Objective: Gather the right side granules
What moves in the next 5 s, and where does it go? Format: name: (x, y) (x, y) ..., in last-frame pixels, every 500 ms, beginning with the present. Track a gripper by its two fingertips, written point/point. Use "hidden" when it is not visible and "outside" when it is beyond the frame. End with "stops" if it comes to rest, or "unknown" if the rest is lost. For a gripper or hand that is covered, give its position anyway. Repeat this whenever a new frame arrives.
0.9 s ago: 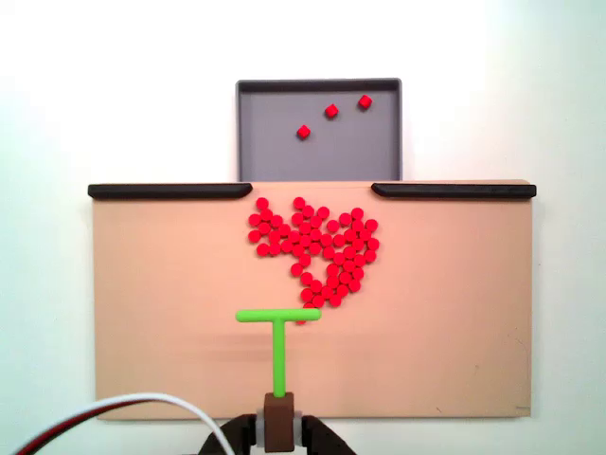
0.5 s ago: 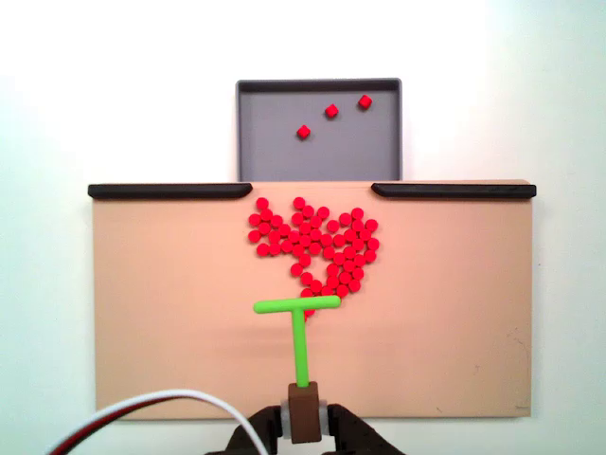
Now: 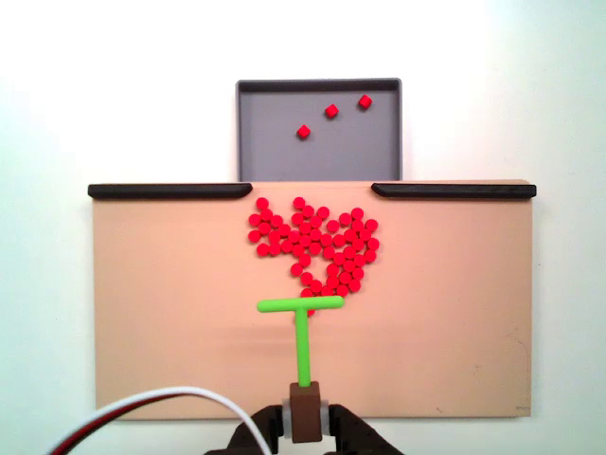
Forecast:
green T-shaped pusher with brown handle: (303, 366) (303, 366) (303, 364) (304, 363) (313, 364) (365, 373) (429, 381) (454, 360) (452, 322) (449, 283) (441, 266)
black robot gripper: (286, 412)/(325, 410) (286, 412)/(325, 410) (286, 411)/(325, 409) (286, 409)/(325, 409) (295, 410)/(333, 409) (361, 424)/(399, 410) (451, 425)/(476, 396) (489, 395)/(503, 361) (487, 353)/(499, 319) (486, 311)/(495, 278) (477, 291)/(485, 259)

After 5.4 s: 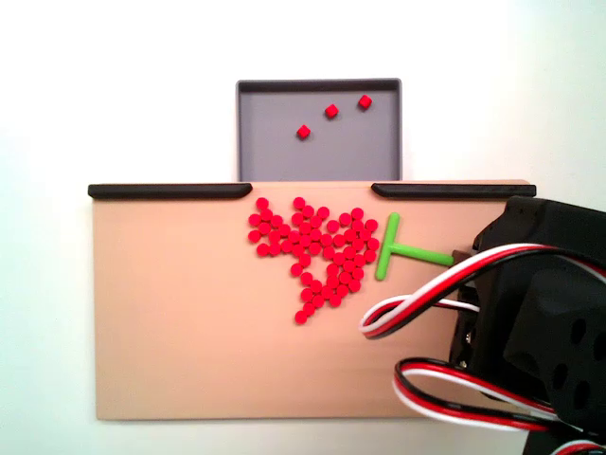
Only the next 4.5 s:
green T-shaped pusher with brown handle: (433, 257) (420, 254) (409, 255) (402, 255) (395, 256) (442, 260) (422, 321) (349, 408) (311, 429) (285, 432)
black robot gripper: (468, 281)/(475, 249) (455, 277)/(462, 245) (444, 276)/(451, 245) (436, 276)/(443, 245) (429, 276)/(435, 245) (478, 286)/(486, 254) (441, 366)/(466, 342) (346, 441)/(383, 437) (300, 453)/(340, 453) (269, 453)/(308, 453)

